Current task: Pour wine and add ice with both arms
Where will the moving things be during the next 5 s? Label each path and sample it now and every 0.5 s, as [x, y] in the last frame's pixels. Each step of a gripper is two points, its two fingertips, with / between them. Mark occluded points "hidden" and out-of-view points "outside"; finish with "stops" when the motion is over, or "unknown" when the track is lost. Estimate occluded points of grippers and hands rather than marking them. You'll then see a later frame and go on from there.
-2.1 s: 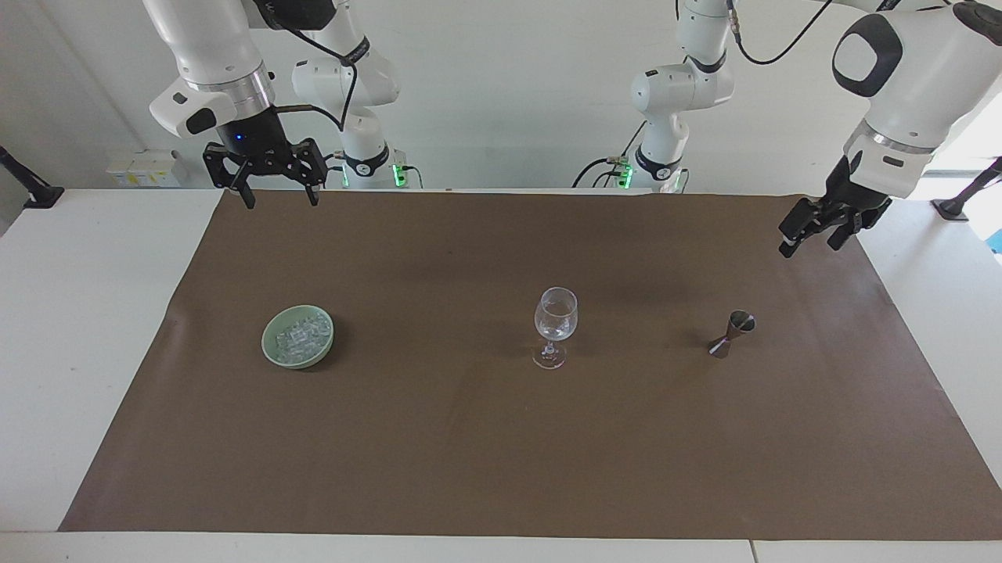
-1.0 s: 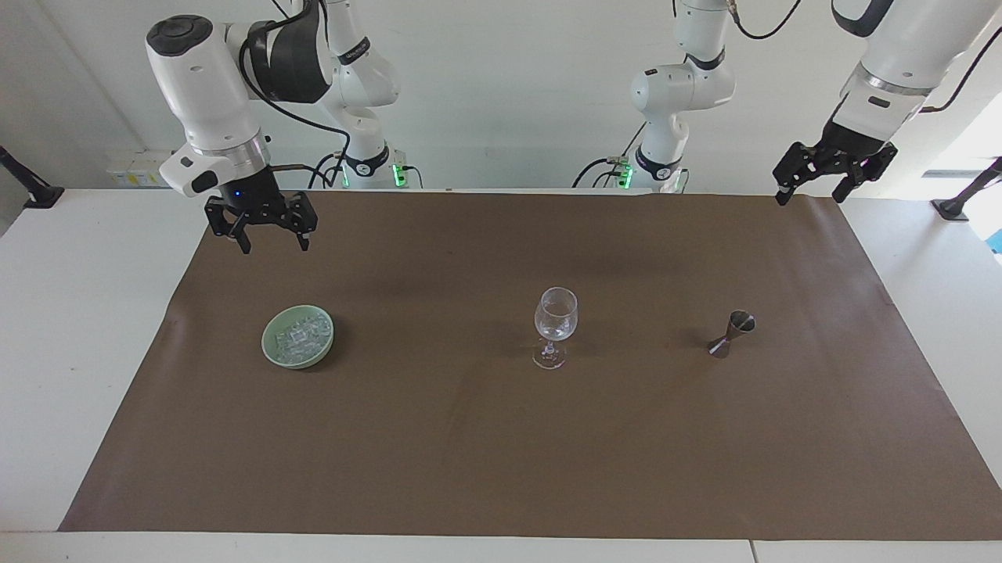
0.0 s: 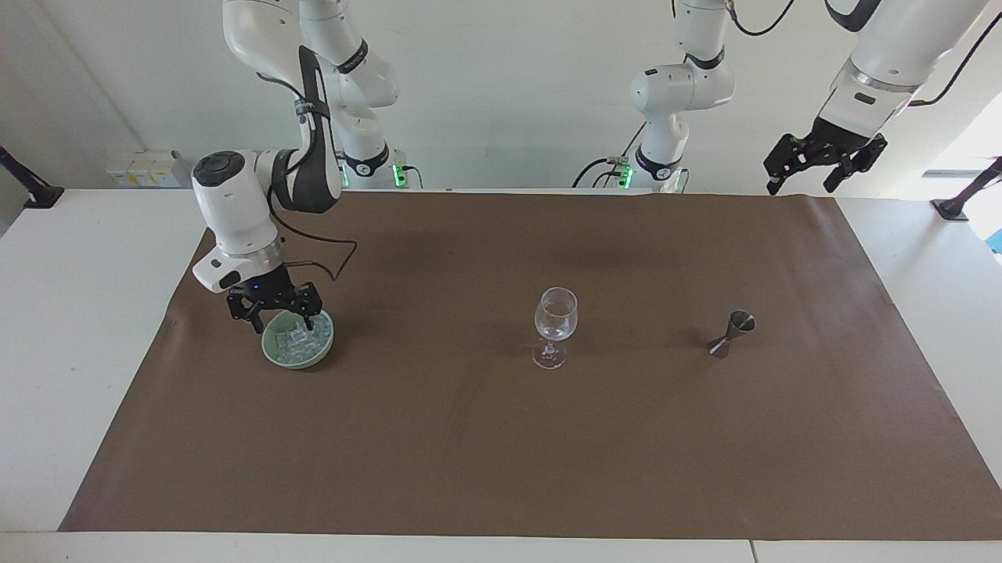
clear ice cube: [294, 335] [294, 335] [294, 335] [294, 335] [294, 335] [294, 335] [287, 338] [305, 321] [348, 301] [391, 294] [525, 251]
robot's right gripper: [261, 329]/[308, 326] [268, 334]/[314, 332] [275, 335]/[315, 333] [277, 337]/[311, 335] [282, 338]/[309, 336] [287, 339]/[301, 338] [277, 344]/[292, 343] [295, 317]/[313, 316] [374, 299]/[392, 298] [472, 273]/[490, 271] [520, 251]/[538, 249]

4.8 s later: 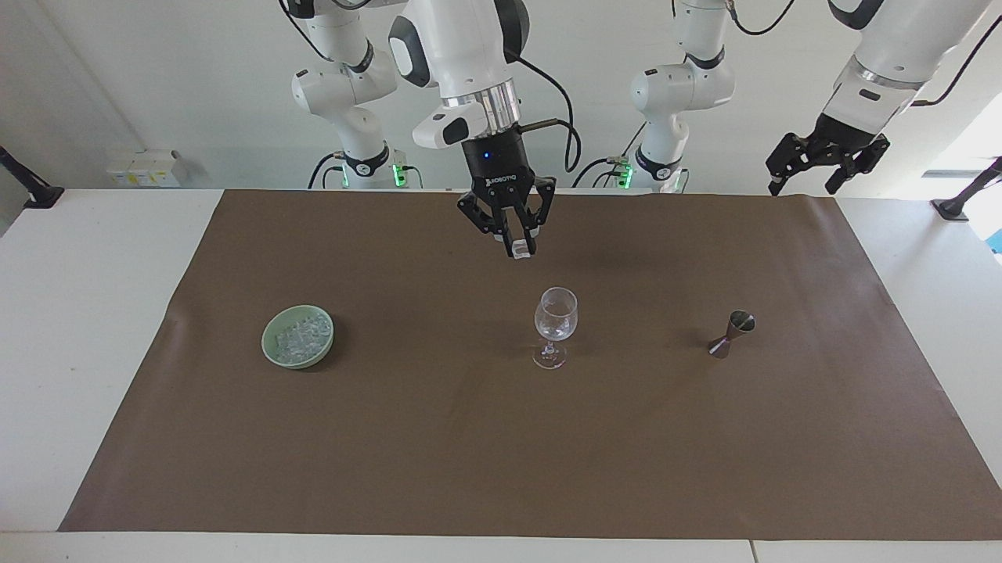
clear ice cube: [520, 250] [532, 253] [540, 260] [562, 257] [559, 261] [556, 281] [554, 293] [553, 299] [554, 324] stops
robot's right gripper: [512, 255]/[530, 253] [526, 258]/[543, 257] [557, 258]/[573, 257] [554, 264]/[569, 263] [552, 273]/[567, 272] [550, 289]/[564, 288] [551, 301]/[565, 300] [548, 299]/[562, 298] [541, 296]/[569, 295] [524, 288]/[563, 285] [433, 251]/[483, 254]

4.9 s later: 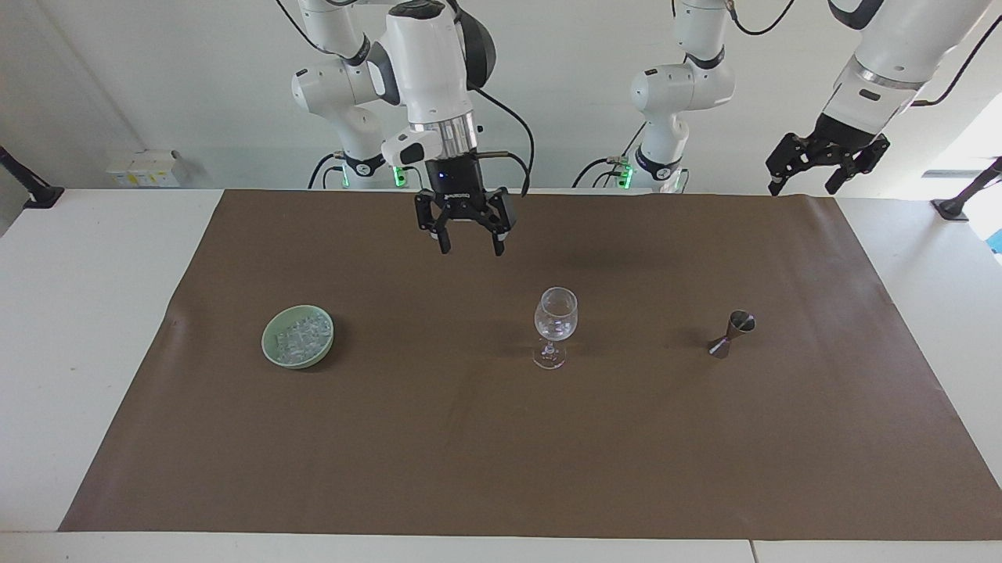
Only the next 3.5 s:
robot's right gripper: [446, 252]/[495, 254] [351, 265]/[403, 269] [289, 260]/[341, 268] [261, 232]/[316, 238] [230, 214]/[289, 220] [244, 221]/[300, 226] stops

